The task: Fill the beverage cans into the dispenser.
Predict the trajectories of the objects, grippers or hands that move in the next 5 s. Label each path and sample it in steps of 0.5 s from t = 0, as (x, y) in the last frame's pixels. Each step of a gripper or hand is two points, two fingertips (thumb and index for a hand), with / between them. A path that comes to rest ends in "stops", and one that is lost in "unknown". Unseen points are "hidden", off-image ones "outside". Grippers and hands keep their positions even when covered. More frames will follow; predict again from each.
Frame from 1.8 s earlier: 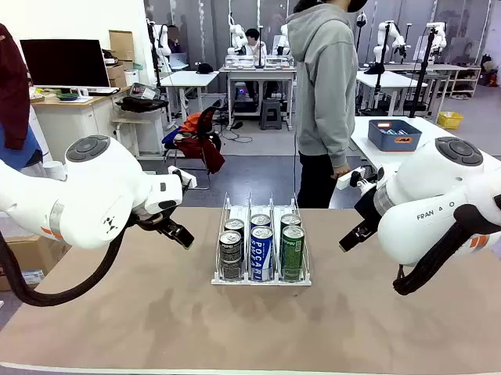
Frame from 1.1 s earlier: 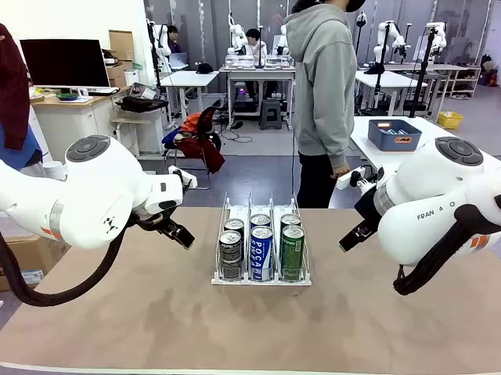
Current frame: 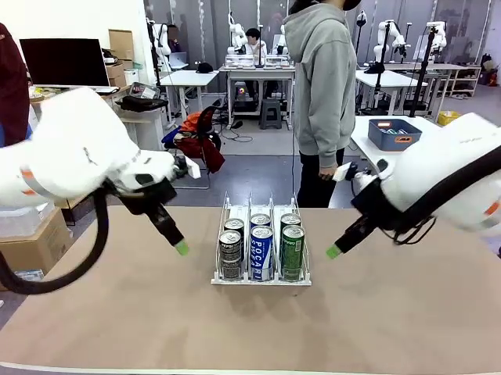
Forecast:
robot's left gripper: (185, 252)/(174, 234) (155, 228)/(155, 212) (157, 230)/(154, 212) (146, 199)/(144, 185) (126, 126)/(121, 115) (125, 92)/(113, 80) (120, 90)/(110, 77) (122, 91)/(111, 79) (116, 83)/(110, 73) (115, 77)/(109, 68) (115, 77)/(109, 67)
robot's right gripper: (347, 240)/(331, 254) (390, 220)/(377, 229) (394, 218)/(380, 227) (413, 182)/(401, 190) (461, 109)/(455, 121) (487, 65)/(476, 72) (491, 57)/(480, 63) (490, 58)/(479, 63) (496, 51)/(491, 54) (498, 43)/(494, 46) (498, 44)/(493, 47)

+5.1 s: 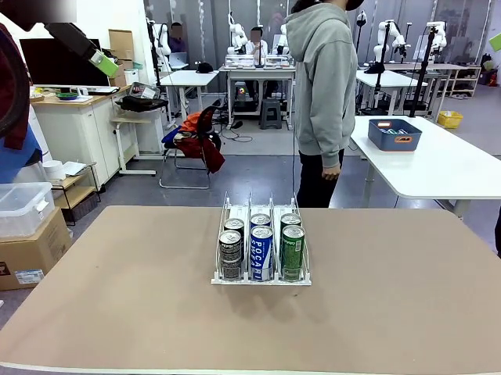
blue plastic bin: (395, 135) (395, 135) (395, 135) (394, 135) (390, 123) (378, 110) (359, 116) (310, 123) (266, 129) (252, 135) (254, 138)
blue Pocari Sweat can: (393, 134) (393, 134) (393, 134) (393, 134) hidden (375, 110) (352, 116) hidden hidden (245, 134) hidden
hand on the left: (339, 174)/(333, 179) (339, 174)/(334, 179) (364, 156)/(361, 164) (400, 129)/(402, 141) (397, 120)/(400, 130) (374, 107)/(378, 115) (334, 107)/(338, 118) (274, 108)/(274, 122) (225, 111)/(223, 127) (209, 118)/(207, 133) (209, 118)/(208, 133)
hand on the right: outside outside outside (378, 116)/(381, 120) (379, 106)/(383, 110) (373, 93)/(378, 97) (372, 99)/(378, 104) (339, 107)/(347, 116) (306, 112)/(311, 125) (296, 117)/(298, 131) (297, 120)/(301, 138)

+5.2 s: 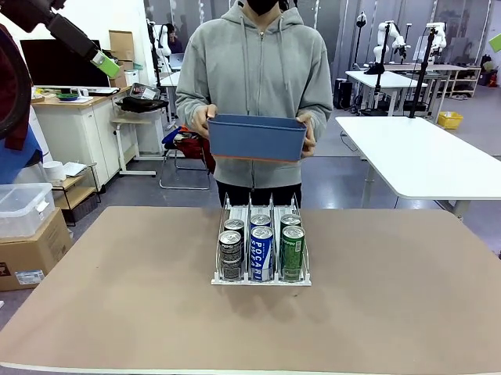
blue plastic bin: (257, 138) (261, 136) (261, 138) (264, 134) (266, 132) (269, 131) (271, 131) (272, 131) (270, 133) stops
blue Pocari Sweat can: hidden hidden hidden hidden (243, 88) (212, 92) (181, 96) (162, 99) (159, 101) (157, 103) (155, 106)
hand on the left: (211, 116)/(210, 131) (204, 109)/(227, 121) (243, 127)/(250, 127) (249, 102)/(253, 106) (242, 88)/(241, 96) (217, 90)/(206, 101) (192, 92)/(171, 106) (176, 94)/(149, 109) (174, 96)/(146, 110) (171, 99)/(144, 111) (169, 101)/(142, 114)
hand on the right: (298, 120)/(305, 141) (297, 116)/(308, 138) (297, 116)/(308, 138) (301, 114)/(311, 137) (303, 112)/(313, 136) (304, 112)/(315, 136) (305, 111)/(317, 136) (306, 112)/(317, 137) (306, 115)/(317, 139) stops
robot's left gripper: (115, 74)/(108, 66) (115, 74)/(108, 66) (115, 74)/(108, 66) (115, 74)/(108, 66) (115, 74)/(108, 66) (115, 74)/(108, 66) (115, 74)/(108, 66) (115, 74)/(108, 66) (133, 79)/(122, 66) (145, 90)/(131, 75) (154, 102)/(140, 88)

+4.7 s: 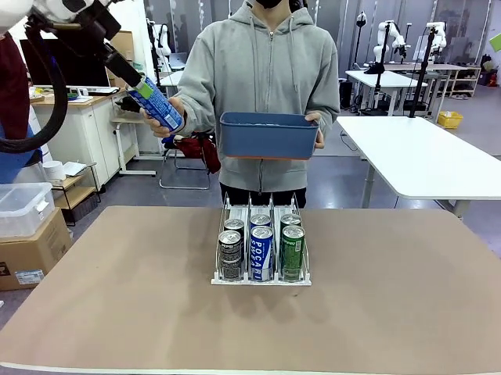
blue Pocari Sweat can: (157, 104) (154, 107) (154, 105) (152, 105) (150, 104) (151, 104) (151, 104) (151, 105) (151, 105) (151, 105) (159, 137)
hand on the left: (170, 99)/(142, 112) (168, 102)/(141, 115) (168, 102)/(141, 113) (167, 100)/(140, 113) (165, 99)/(139, 112) (165, 99)/(139, 112) (169, 95)/(137, 113) (168, 90)/(130, 121) (186, 95)/(162, 127) (218, 105)/(220, 130) (220, 105)/(222, 127)
hand on the right: (306, 118)/(315, 142) (307, 118)/(316, 143) (307, 119)/(317, 144) (306, 119)/(316, 144) (306, 120)/(315, 145) (306, 120)/(315, 145) (306, 118)/(315, 143) (300, 115)/(310, 141) (300, 112)/(309, 138) (306, 109)/(315, 135) (307, 107)/(314, 133)
robot's left gripper: (148, 95)/(134, 80) (155, 103)/(141, 89) (151, 102)/(147, 98) (149, 99)/(146, 96) (149, 103)/(141, 93) (150, 103)/(142, 93) (150, 103)/(142, 94) (151, 103)/(142, 94) (151, 103)/(142, 94) (151, 104)/(142, 94) (163, 128)/(150, 120)

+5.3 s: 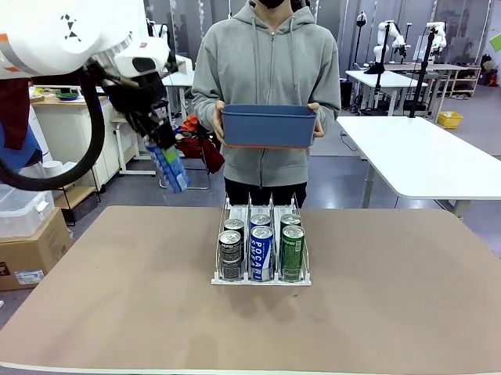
blue Pocari Sweat can: (167, 163) (166, 191) (174, 190) (185, 195) (198, 213) (215, 232) (234, 248) (231, 246) (238, 247) (249, 247) (257, 247)
robot's left gripper: (172, 159)/(159, 150) (170, 187)/(159, 177) (174, 188)/(162, 178) (191, 187)/(174, 179) (202, 210)/(186, 195) (221, 245)/(209, 224) (235, 254)/(226, 233) (232, 251)/(222, 231) (252, 256)/(239, 238) (262, 251)/(250, 232) (263, 253)/(251, 235)

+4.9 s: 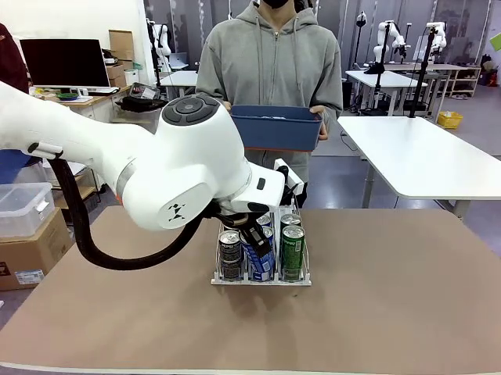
blue Pocari Sweat can: (261, 253) (263, 250) (266, 245) (265, 241) (265, 238) hidden hidden (264, 238) stops
blue Pocari Sweat can: (261, 238) (261, 237) hidden hidden hidden hidden hidden (260, 227) stops
robot's left gripper: (263, 253)/(251, 235) (263, 249)/(249, 231) (270, 250)/(255, 233) (269, 251)/(254, 235) (272, 251)/(258, 236) (270, 256)/(256, 242) (271, 256)/(255, 241) (276, 249)/(250, 228) (271, 240)/(244, 218) (273, 242)/(246, 220) (259, 235)/(234, 216)

